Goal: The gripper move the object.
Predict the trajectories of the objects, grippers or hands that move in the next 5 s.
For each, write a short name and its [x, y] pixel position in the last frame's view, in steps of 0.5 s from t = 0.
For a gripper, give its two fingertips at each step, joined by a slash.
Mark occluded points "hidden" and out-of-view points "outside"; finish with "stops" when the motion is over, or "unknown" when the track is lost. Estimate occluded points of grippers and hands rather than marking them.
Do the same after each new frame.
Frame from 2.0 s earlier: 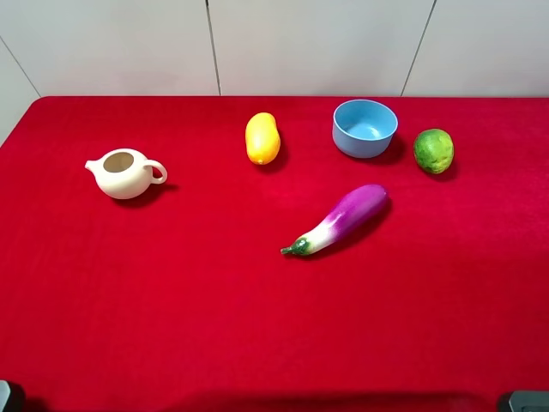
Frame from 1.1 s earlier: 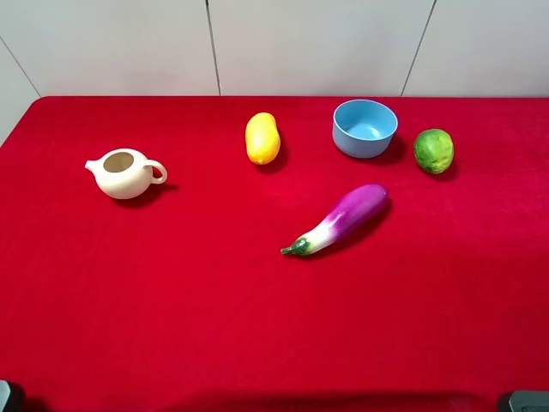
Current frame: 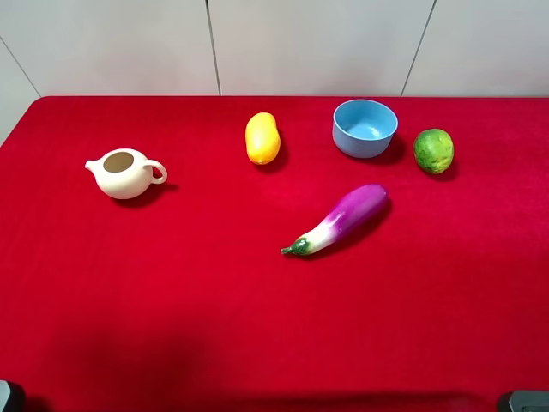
black robot gripper: outside [3, 68]/[30, 74] [68, 53]/[141, 64] [173, 49]/[237, 69] [258, 81]/[317, 111] [290, 126]/[345, 166] [305, 168]/[352, 217] [316, 198]/[361, 245] [320, 215]/[360, 256] [323, 220]/[359, 257] [330, 211]/[358, 244]

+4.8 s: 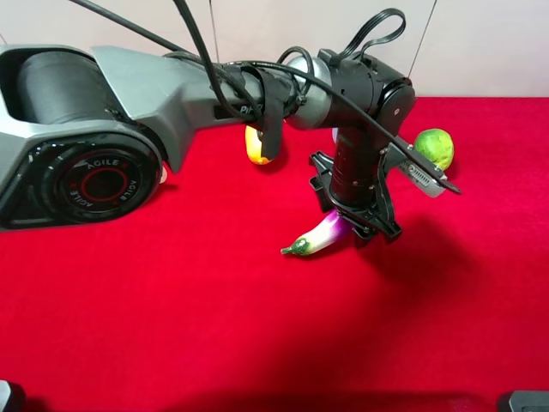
purple and white eggplant: [338, 221] [341, 222] [347, 205] [350, 186] [321, 184] [262, 190] [195, 204] [140, 217] [105, 225] [91, 216] [101, 213]
black robot gripper: [328, 209]/[360, 246] [335, 215]/[354, 238] [340, 200]/[360, 223] [342, 181]/[364, 205] [314, 181]/[335, 206] [259, 187]/[276, 214] [192, 197]/[208, 225] [138, 208]/[153, 237] [104, 216]/[118, 245] [92, 207]/[105, 234] [102, 205]/[113, 230]

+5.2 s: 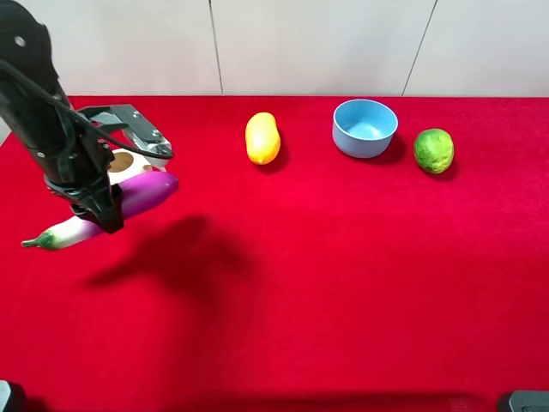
purple and white eggplant: [105, 212] [120, 213] [125, 213] [127, 211] [129, 219] stops
black robot gripper: [106, 204]/[116, 229] [120, 206]/[129, 230] [125, 207]/[134, 230] [127, 205]/[136, 228] [125, 197]/[139, 231] [123, 188]/[141, 232] [122, 179]/[141, 227] [110, 156]/[127, 207] [89, 124]/[108, 179] outside outside

